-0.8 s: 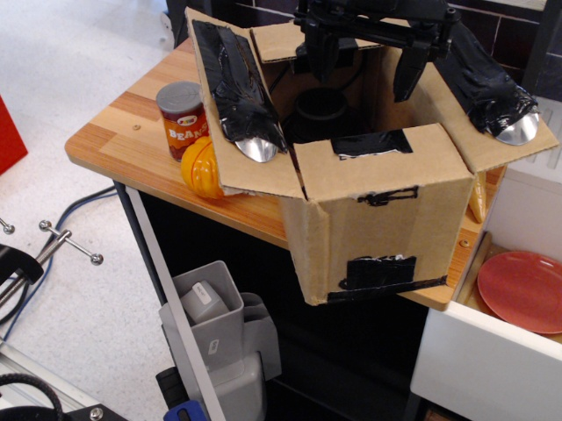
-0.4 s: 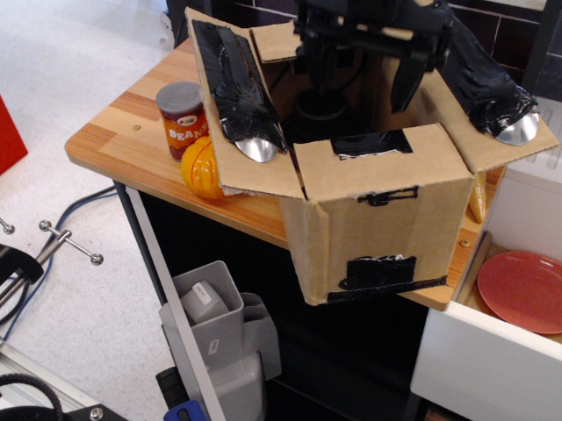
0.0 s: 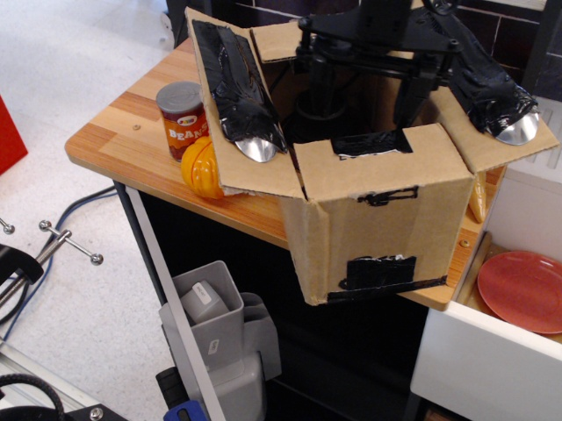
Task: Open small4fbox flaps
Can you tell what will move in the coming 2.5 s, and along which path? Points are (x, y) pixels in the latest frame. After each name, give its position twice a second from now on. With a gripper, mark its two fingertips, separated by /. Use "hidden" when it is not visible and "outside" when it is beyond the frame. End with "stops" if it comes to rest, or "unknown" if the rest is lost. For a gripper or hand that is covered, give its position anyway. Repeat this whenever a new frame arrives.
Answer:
small taped cardboard flap: (379, 161) (379, 163) (379, 162) (378, 155) (390, 152) (402, 194)
black robot gripper: (321, 115)/(400, 131) (330, 137)/(404, 143) (333, 149)/(405, 148) (326, 141)/(404, 138) (337, 141)/(431, 138) (362, 160)/(453, 160)

